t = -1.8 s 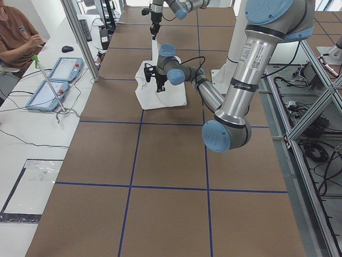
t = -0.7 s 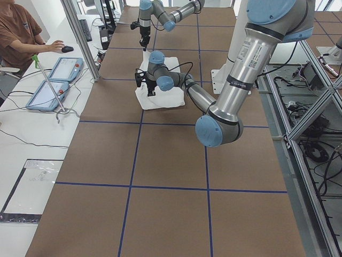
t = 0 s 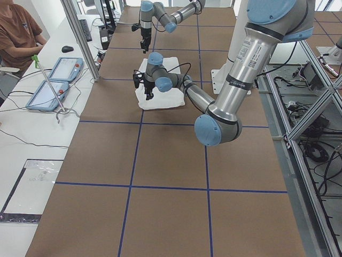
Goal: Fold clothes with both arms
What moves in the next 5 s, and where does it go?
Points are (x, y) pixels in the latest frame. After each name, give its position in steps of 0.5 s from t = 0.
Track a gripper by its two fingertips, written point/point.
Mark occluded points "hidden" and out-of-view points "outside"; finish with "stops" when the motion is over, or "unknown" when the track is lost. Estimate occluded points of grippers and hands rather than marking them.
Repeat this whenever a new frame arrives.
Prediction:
white garment: (160, 83) (160, 83) (160, 83) (160, 83) (160, 83) (164, 76) (169, 69) (183, 62) stops
robot's left gripper: (147, 99)/(147, 96) (147, 98)/(145, 89) (148, 95)/(146, 86) (148, 95)/(146, 85) (148, 95)/(146, 85) (148, 94)/(146, 85) (147, 93)/(145, 84) (146, 94)/(144, 84) (147, 93)/(145, 83) (163, 88)/(160, 77) (183, 85)/(179, 75)
robot's right gripper: (145, 54)/(147, 52) (152, 51)/(156, 46) (167, 56)/(170, 51) (173, 60)/(175, 55) (174, 60)/(175, 59) (173, 55)/(173, 55) (182, 44)/(182, 44) (205, 41)/(205, 41) (211, 44)/(211, 43) (190, 40)/(192, 37) (179, 33)/(182, 31)

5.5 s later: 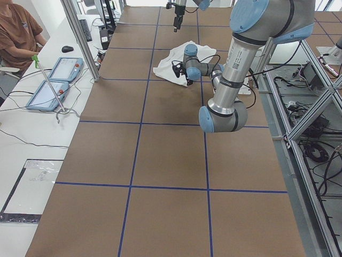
white garment: (185, 63) (185, 63) (185, 63) (185, 63) (182, 65) (177, 69) (171, 74) (163, 77) (154, 79) stops
robot's left gripper: (188, 85)/(183, 76) (187, 86)/(183, 77) (188, 86)/(183, 78) (188, 87)/(184, 79) (188, 83)/(187, 82) (179, 84)/(179, 84) (154, 89)/(154, 89) (131, 88)/(131, 87) (120, 85)/(120, 84) (115, 87)/(115, 81) (121, 92)/(122, 80)
robot's right gripper: (176, 33)/(179, 30) (175, 32)/(179, 30) (175, 33)/(179, 30) (175, 33)/(178, 30) (175, 32)/(178, 30) (175, 32)/(178, 30) (172, 33)/(176, 31) (171, 34)/(174, 32) (170, 35)/(173, 33) (167, 37)/(171, 34) (159, 45)/(162, 40)

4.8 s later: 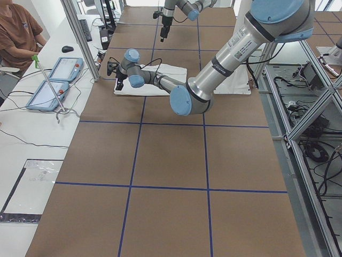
robot's left gripper: (116, 89)/(116, 78) (130, 94)/(131, 82) (142, 101)/(143, 89) (145, 103)/(145, 91) (145, 104)/(145, 91) (144, 103)/(145, 90) (144, 102)/(145, 90) stops
robot's right gripper: (163, 41)/(167, 38) (151, 52)/(154, 46) (144, 66)/(146, 58) (140, 71)/(142, 62) (137, 73)/(140, 64) (137, 72)/(139, 63) (135, 69)/(137, 60) (133, 64)/(134, 55) (132, 61)/(132, 52) (139, 64)/(139, 55) (160, 66)/(159, 57)

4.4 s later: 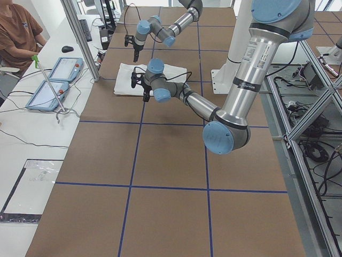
robot's right gripper: (136, 62)/(137, 54) (155, 66)/(154, 57) (176, 69)/(174, 61) (182, 73)/(179, 64) (181, 75)/(178, 66) (181, 75)/(179, 66) (182, 75)/(179, 66) (181, 75)/(178, 66) (180, 73)/(177, 64) (178, 65)/(175, 56) (174, 60)/(171, 51)

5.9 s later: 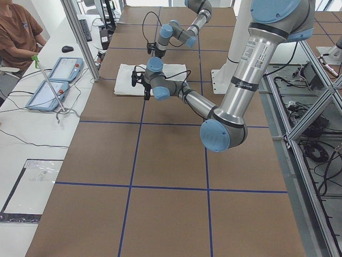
robot's left gripper: (145, 99)/(146, 86) (145, 99)/(146, 86) (145, 97)/(146, 85) (146, 95)/(147, 82) (164, 93)/(162, 80) (186, 92)/(182, 82) (189, 93)/(184, 83) (188, 94)/(184, 86) (187, 96)/(183, 88) (187, 94)/(184, 88) (185, 94)/(182, 88)
robot's right gripper: (157, 69)/(156, 61) (155, 69)/(154, 61) (152, 63)/(151, 54) (154, 56)/(152, 49) (160, 51)/(159, 45) (166, 48)/(165, 43) stops

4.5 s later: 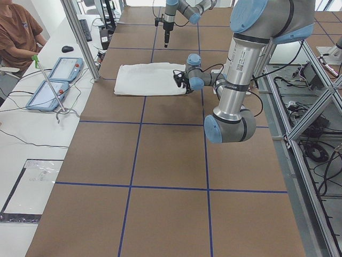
robot's right gripper: (166, 48)/(166, 43) (166, 48)/(166, 43) (166, 48)/(166, 43) (166, 48)/(166, 43) (166, 48)/(166, 43) (166, 48)/(166, 43) (169, 53)/(171, 48) (178, 62)/(182, 57) (182, 67)/(187, 61) (182, 70)/(187, 64) (182, 73)/(187, 66)

